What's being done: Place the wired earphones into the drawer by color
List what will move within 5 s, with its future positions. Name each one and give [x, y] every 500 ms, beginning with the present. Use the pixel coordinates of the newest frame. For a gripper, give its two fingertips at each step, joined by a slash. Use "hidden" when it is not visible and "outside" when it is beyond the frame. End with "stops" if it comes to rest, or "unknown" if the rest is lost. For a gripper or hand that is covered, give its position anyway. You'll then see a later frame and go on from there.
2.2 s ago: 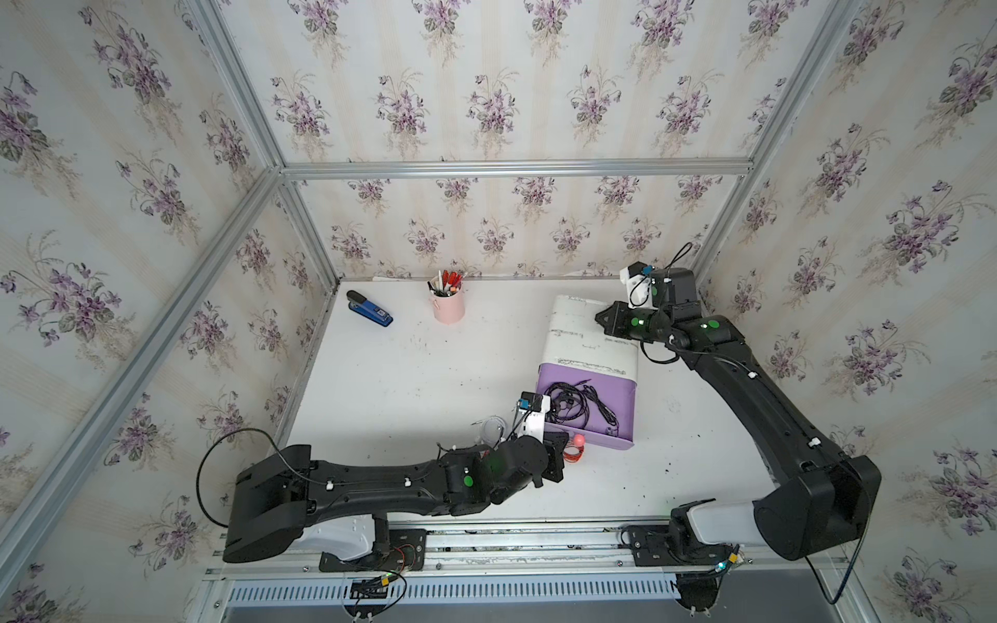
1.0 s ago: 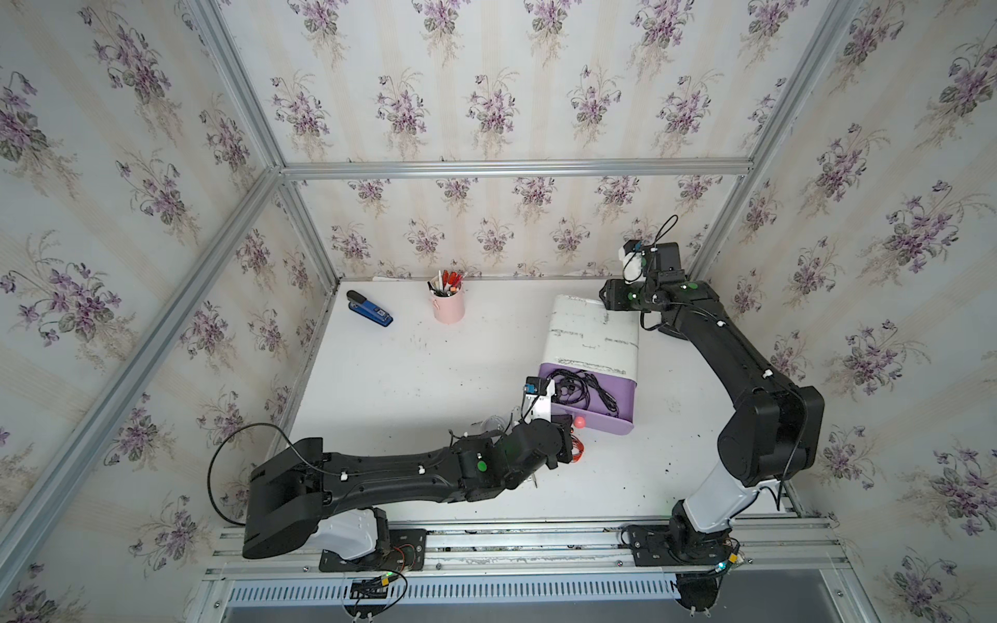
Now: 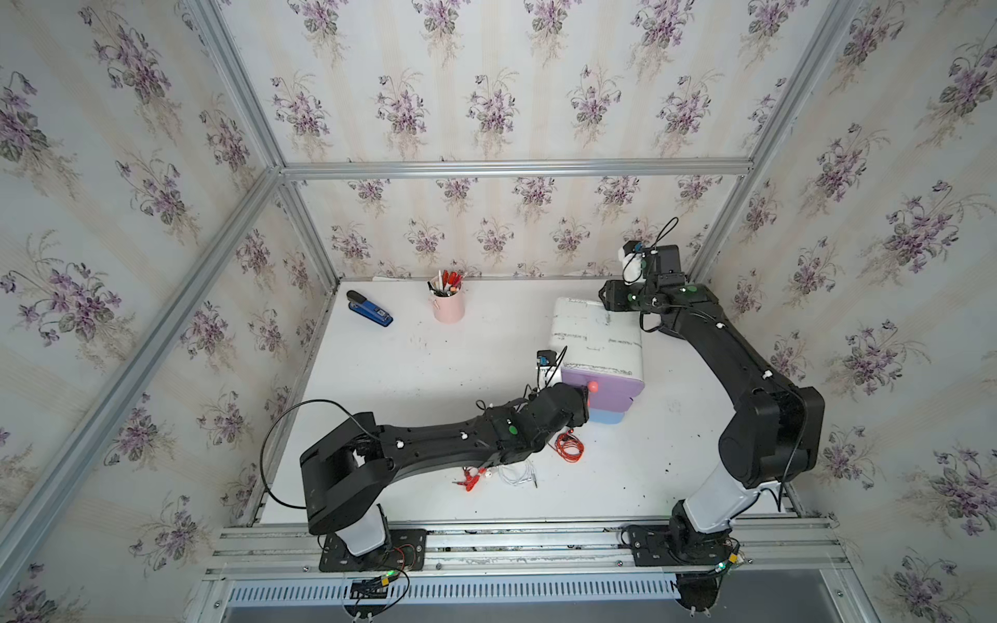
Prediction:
robot's left gripper: [562, 389]/[587, 389] [552, 397]/[583, 397] [548, 398]/[583, 398] [549, 390]/[587, 390] [535, 389]/[574, 387] [532, 388]/[570, 386] [545, 417]/[577, 416] [571, 401]/[594, 400] [570, 403]/[588, 402] [570, 400]/[579, 399] [568, 403]/[573, 403]

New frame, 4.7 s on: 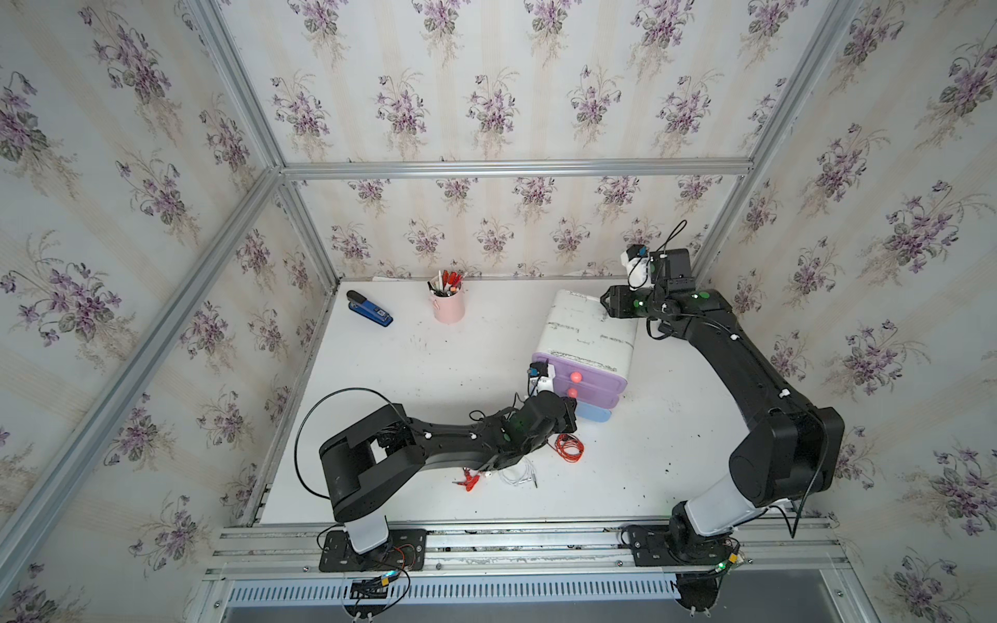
purple drawer with pink knob: [583, 371] [583, 371] [582, 371] [581, 371] [579, 376] [575, 385] [568, 401] [564, 410] stops
robot's left gripper: [572, 401]/[575, 401] [560, 403]/[575, 402] [566, 395]/[580, 393] [567, 393]/[576, 392] [565, 396]/[573, 395] [560, 406]/[567, 406] [553, 427]/[561, 426] [548, 436]/[556, 437] [543, 441]/[555, 441] [529, 442]/[557, 442] [455, 438]/[492, 429]

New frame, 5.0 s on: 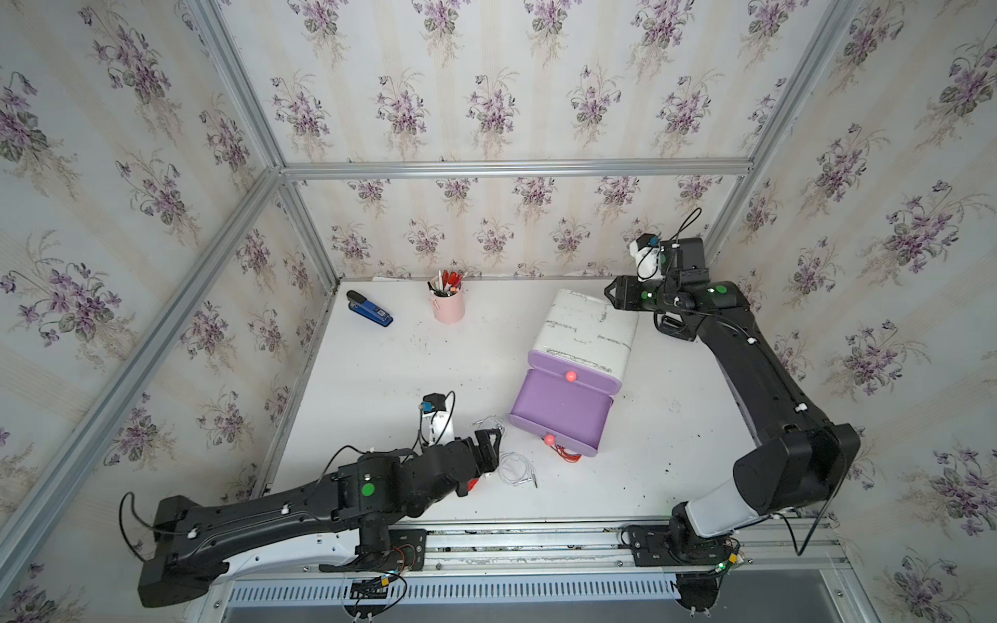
white wired earphones: hidden [469, 453] [469, 453] [469, 453] [469, 453] [469, 453] [469, 452] [464, 448] [460, 421] [487, 402] [514, 400]
robot's left gripper: [462, 440]/[499, 433] [446, 445]/[477, 426] [463, 467]/[485, 443] [457, 460]/[469, 438] [460, 463]/[472, 441] [466, 456]/[476, 437] [470, 447]/[474, 442] [455, 432]/[456, 430] [445, 403]/[446, 402] [494, 378]/[496, 378] [517, 379]/[518, 379]
robot's right gripper: [606, 291]/[627, 292] [597, 318]/[616, 319] [593, 329]/[613, 331] [593, 332]/[612, 333] [596, 335]/[616, 335] [598, 338]/[619, 337] [601, 339]/[622, 338] [603, 340]/[624, 339] [602, 336]/[623, 335] [574, 376]/[582, 367] [514, 429]/[527, 412]

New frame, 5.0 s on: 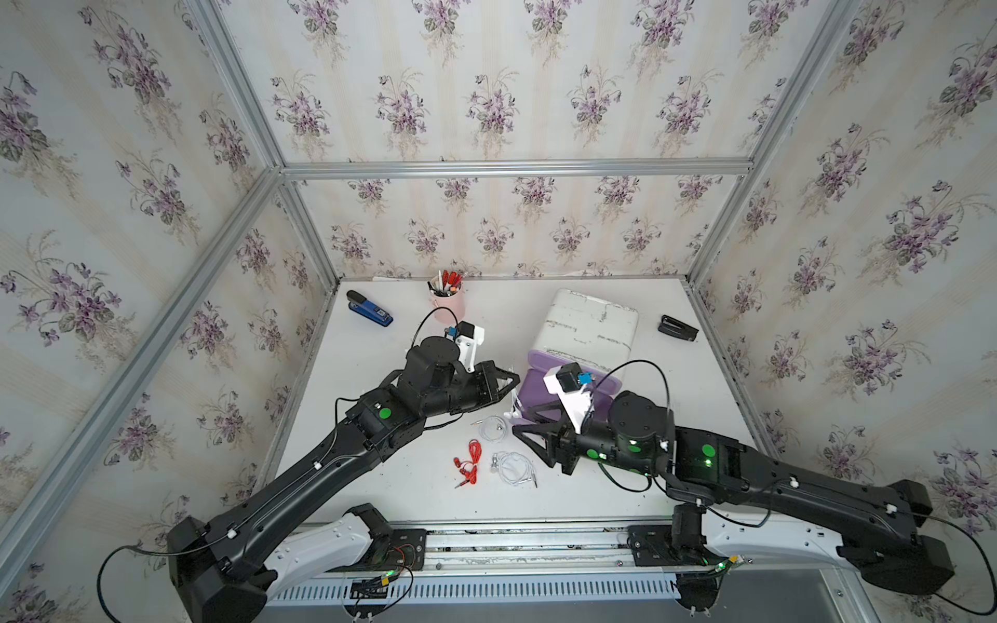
white wired earphones: [514, 400] [515, 399] [516, 399] [515, 399] [523, 397] [558, 390] [566, 402] [570, 411] [573, 416] [578, 419] [582, 421]
robot's left gripper: [517, 379]/[518, 379] [519, 383]/[520, 382] [519, 384]/[521, 383] [519, 384]/[520, 383] [512, 388]/[526, 379] [487, 392]/[510, 379] [475, 405]/[498, 392] [470, 412]/[493, 399] [466, 421]/[490, 407] [465, 428]/[489, 414] [465, 429]/[490, 416]
robot's right gripper: [514, 429]/[527, 412] [508, 411]/[527, 396] [508, 403]/[524, 392] [511, 398]/[515, 396] [520, 393]/[522, 392] [563, 388]/[565, 388] [572, 409]/[573, 408] [575, 417]/[577, 416] [578, 425]/[580, 424] [576, 423]/[588, 420] [580, 404]/[596, 400]

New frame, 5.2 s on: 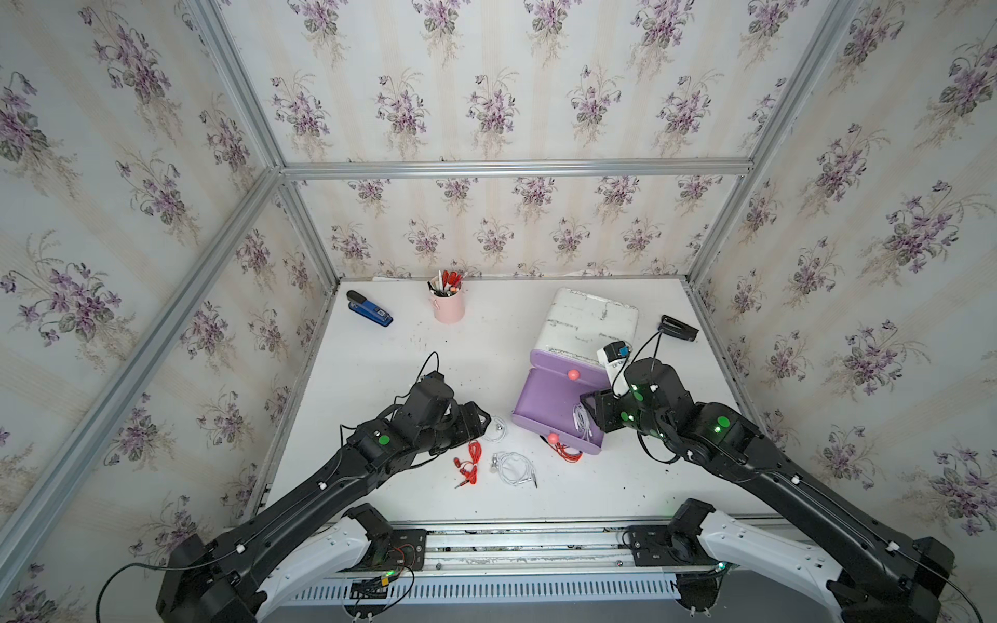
robot's left gripper: [464, 431]/[490, 418] [470, 417]/[497, 415] [472, 422]/[493, 425] [471, 419]/[491, 424] [478, 421]/[488, 425] [478, 423]/[479, 424] [469, 415]/[470, 416] [463, 407]/[465, 408] [477, 416]/[478, 416] [486, 419]/[487, 420] [491, 422]/[492, 423]
robot's right gripper: [582, 398]/[595, 394] [579, 378]/[593, 376] [582, 378]/[596, 376] [582, 379]/[597, 376] [582, 379]/[596, 377] [582, 380]/[596, 377] [580, 384]/[593, 381] [560, 389]/[570, 385] [513, 407]/[524, 396] [497, 420]/[507, 408] [498, 418]/[504, 412]

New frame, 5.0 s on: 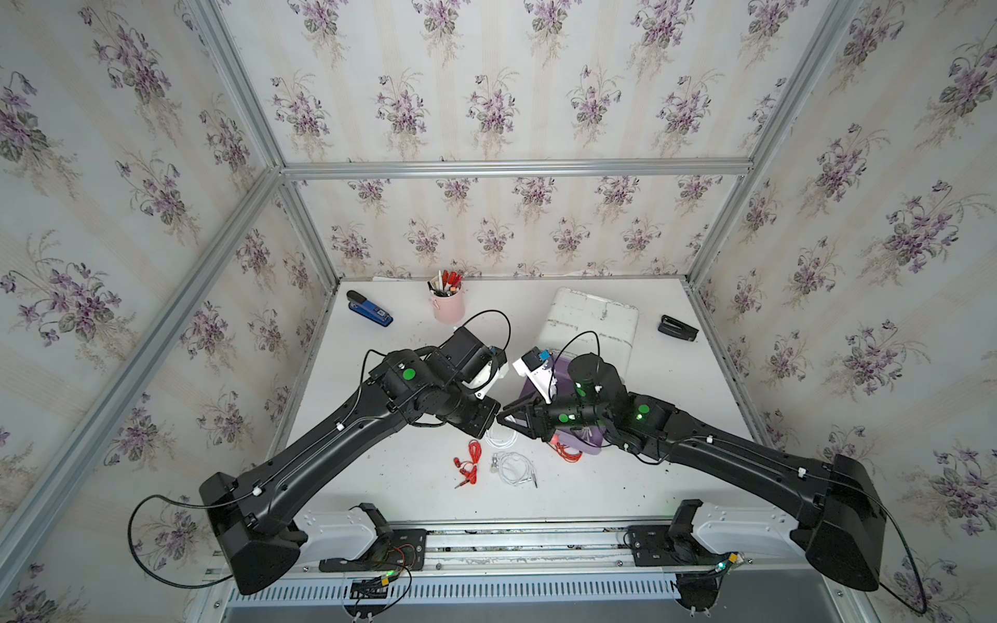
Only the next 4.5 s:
white wired earphones: [500, 431] [508, 426] [520, 421] [551, 415] stops
robot's left gripper: [491, 422]/[492, 423] [490, 417]/[496, 420] [474, 397]/[500, 408] [467, 399]/[494, 409] [465, 397]/[492, 407] [464, 399]/[491, 408] [463, 400]/[489, 409] [463, 403]/[489, 412] [486, 461]/[509, 473] [495, 471]/[520, 487]
robot's right gripper: [498, 419]/[504, 411] [503, 419]/[505, 417] [522, 407]/[524, 405] [560, 403]/[563, 401] [566, 405]/[568, 404] [563, 404]/[566, 403] [560, 402]/[565, 400] [562, 402]/[572, 398] [565, 382]/[576, 379] [572, 385]/[584, 381]

